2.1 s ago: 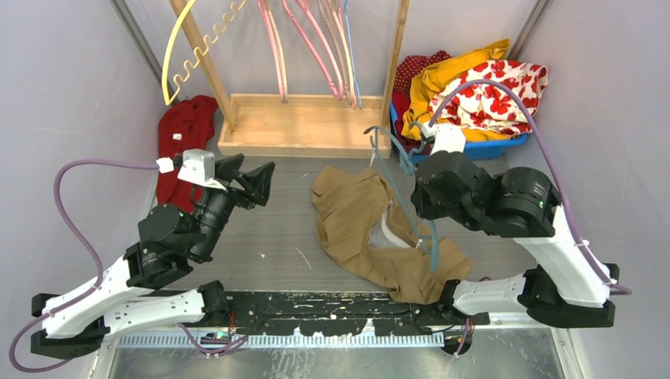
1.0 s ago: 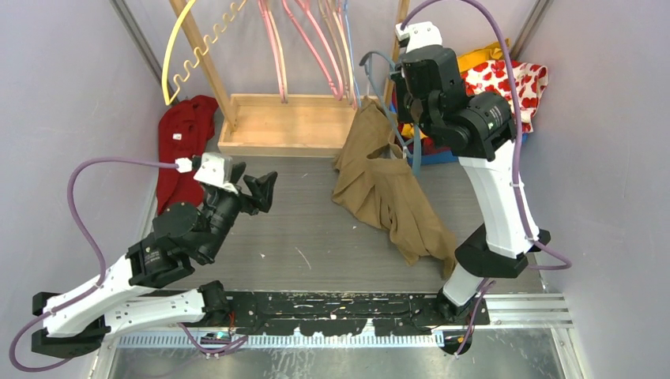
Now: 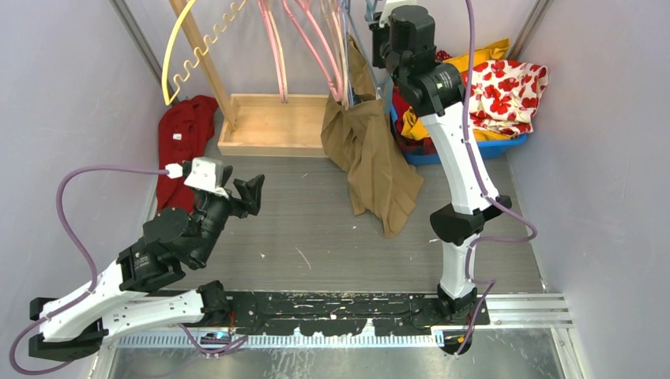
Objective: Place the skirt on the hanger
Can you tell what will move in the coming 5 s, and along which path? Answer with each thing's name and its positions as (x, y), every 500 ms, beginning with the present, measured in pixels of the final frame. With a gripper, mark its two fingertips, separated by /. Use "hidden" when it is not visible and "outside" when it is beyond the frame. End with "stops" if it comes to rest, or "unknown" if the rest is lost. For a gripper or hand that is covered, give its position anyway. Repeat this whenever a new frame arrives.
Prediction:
white skirt with red flowers: (492, 97) (492, 97) (492, 97) (492, 97) (492, 97) (492, 97) (492, 97) (492, 97) (480, 100) (460, 120) (426, 152)
robot's left gripper: (236, 166)/(265, 174) (235, 166)/(264, 173) (237, 166)/(265, 174) (239, 171)/(267, 179) (250, 175)/(285, 185) (280, 196)/(312, 207) (291, 200)/(321, 210) (293, 201)/(322, 211) (287, 202)/(316, 211) (283, 206)/(311, 214) (275, 210)/(301, 219)
robot's right gripper: (377, 40)/(381, 39) (379, 27)/(382, 27) (375, 29)/(380, 29) (375, 28)/(406, 29) (490, 46)/(519, 64) (448, 94)/(465, 109) (445, 92)/(460, 108) (455, 96)/(455, 96) (484, 59)/(484, 60) (496, 72)/(496, 72) (472, 107)/(472, 107)

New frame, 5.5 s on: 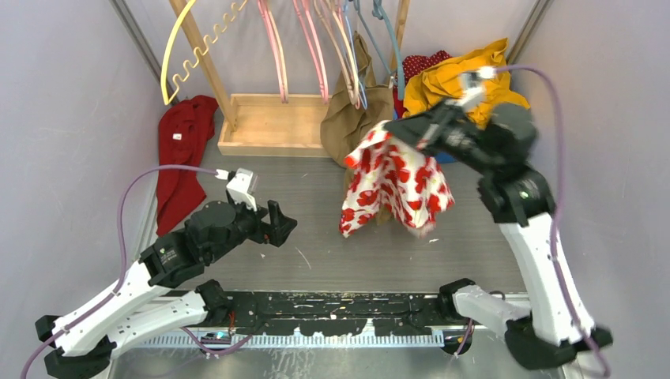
white skirt with red flowers: (396, 181) (322, 208) (316, 216) (316, 218) (315, 223) (312, 226) (309, 222) stops
robot's left gripper: (270, 211)/(296, 220) (252, 214)/(278, 220) (242, 211)/(272, 219) (256, 205)/(288, 215) (259, 192)/(269, 194) (262, 200)/(270, 201) (267, 214)/(289, 219) (272, 238)/(292, 243) stops
robot's right gripper: (384, 125)/(384, 125) (293, 172)/(293, 172) (289, 176)/(289, 176) (282, 182)/(282, 182) (283, 187)/(284, 187) (296, 212)/(310, 210) (358, 236)/(371, 235) (365, 236)/(379, 234) (361, 244)/(373, 232) (356, 243)/(365, 230) (356, 238)/(365, 225)

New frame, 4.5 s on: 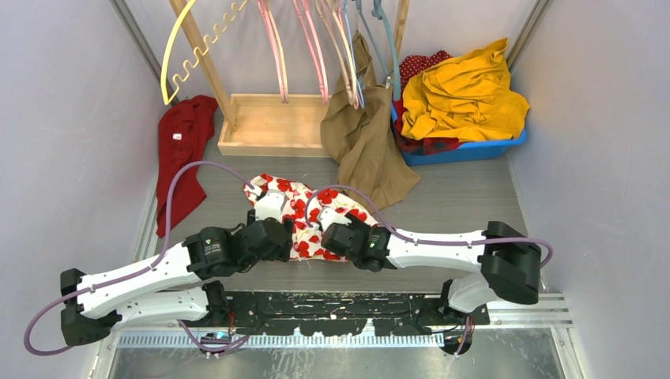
white skirt with red flowers: (309, 220) (309, 220) (309, 220) (309, 220) (308, 219) (305, 217) (308, 213) (317, 206) (320, 202) (321, 199) (322, 197)
robot's left gripper: (271, 237)/(291, 242) (271, 237)/(291, 242) (274, 237)/(294, 242) (277, 236)/(297, 242) (277, 236)/(296, 241) (277, 237)/(295, 242) (285, 245)/(302, 252) (302, 259)/(322, 267) (311, 247)/(333, 250) (318, 253)/(336, 253) (319, 257)/(339, 258)
robot's right gripper: (356, 242)/(365, 229) (356, 238)/(364, 225) (364, 238)/(373, 224) (357, 236)/(366, 222) (353, 221)/(353, 220) (343, 194)/(343, 194) (337, 167)/(338, 167) (336, 154)/(336, 154) (337, 150)/(337, 150) (338, 144)/(338, 144) (335, 140)/(335, 140)

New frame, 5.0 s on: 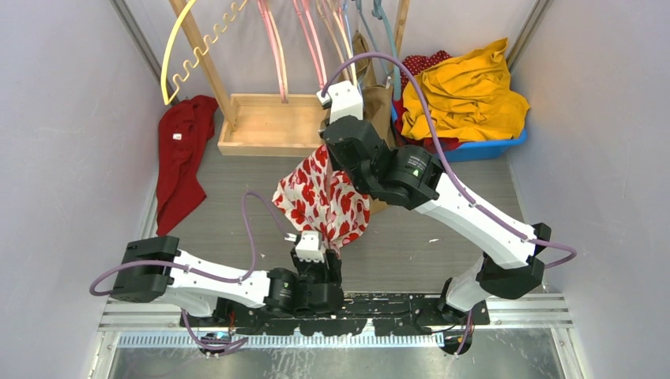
white skirt with red flowers: (322, 197) (322, 197) (323, 198) (314, 199) (305, 198) (311, 205) (322, 209) (353, 204) stops
robot's left gripper: (319, 257)/(339, 258) (327, 249)/(345, 250) (333, 248)/(333, 248) (285, 225)/(286, 225) (246, 201)/(247, 201) (228, 204)/(230, 204) (283, 227)/(286, 228) (283, 211)/(288, 213) (302, 235)/(319, 244) (321, 230)/(336, 242) (331, 236)/(341, 245)
robot's right gripper: (335, 140)/(335, 140) (335, 142)/(335, 142) (338, 140)/(338, 140) (350, 133)/(350, 133) (369, 131)/(369, 131) (345, 132)/(345, 132) (352, 128)/(352, 128) (348, 125)/(348, 125) (345, 127)/(345, 127) stops

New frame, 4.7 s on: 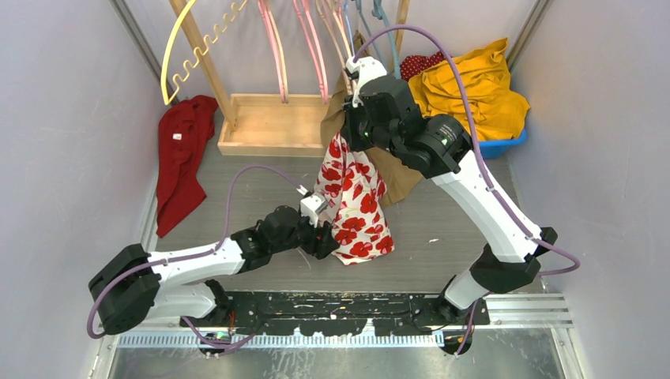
white skirt with red flowers: (354, 204) (354, 204) (334, 199) (312, 202) (290, 205) (266, 199) (240, 174) (249, 185) (287, 222) (296, 229) (304, 235)
robot's left gripper: (325, 232)/(339, 243) (337, 244)/(337, 244) (305, 196)/(306, 196) (241, 156)/(242, 156) (228, 174)/(229, 174) (240, 208)/(241, 208) (200, 141)/(201, 141) (236, 208)/(237, 207) (278, 258)/(280, 258) (295, 294)/(300, 297) (310, 293)/(316, 296)
robot's right gripper: (342, 131)/(342, 131) (344, 131)/(344, 131) (346, 120)/(346, 120) (316, 100)/(316, 100) (322, 122)/(322, 122) (335, 164)/(335, 164) (295, 116)/(295, 115) (330, 176)/(330, 176) (354, 213)/(354, 213) (380, 218)/(380, 218) (383, 218)/(396, 219)

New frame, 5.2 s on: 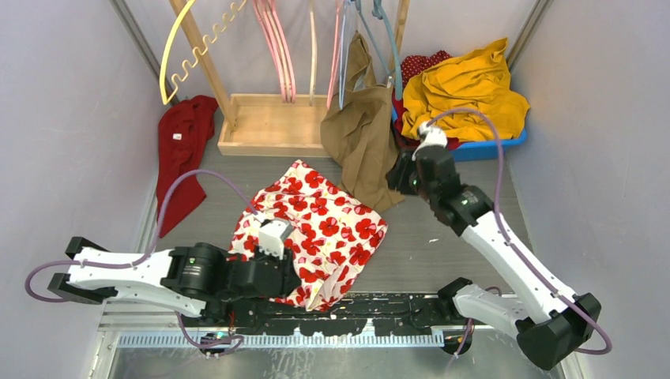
brown skirt: (367, 134) (367, 134) (366, 133) (364, 127) (362, 117) stops
blue-grey hanger: (380, 40) (380, 40) (380, 40) (385, 37) (392, 33) (393, 33) (392, 34) (388, 36) (382, 40) stops
robot's left gripper: (293, 277)/(301, 281) (282, 273)/(290, 276) (283, 270)/(291, 273) (283, 267)/(291, 269) (286, 268)/(293, 270) (287, 266)/(293, 267) (287, 266)/(293, 267) (289, 266)/(295, 267) (299, 276)/(305, 278) (316, 290)/(320, 291) (332, 294)/(335, 296)
robot's right gripper: (388, 176)/(400, 177) (387, 121)/(402, 122) (371, 174)/(390, 174) (363, 158)/(364, 158) (359, 119)/(361, 120) (357, 97)/(358, 98) (348, 102)/(359, 109) (356, 119)/(375, 129) (374, 178)/(396, 186) (367, 218)/(386, 220) (393, 211)/(394, 211)

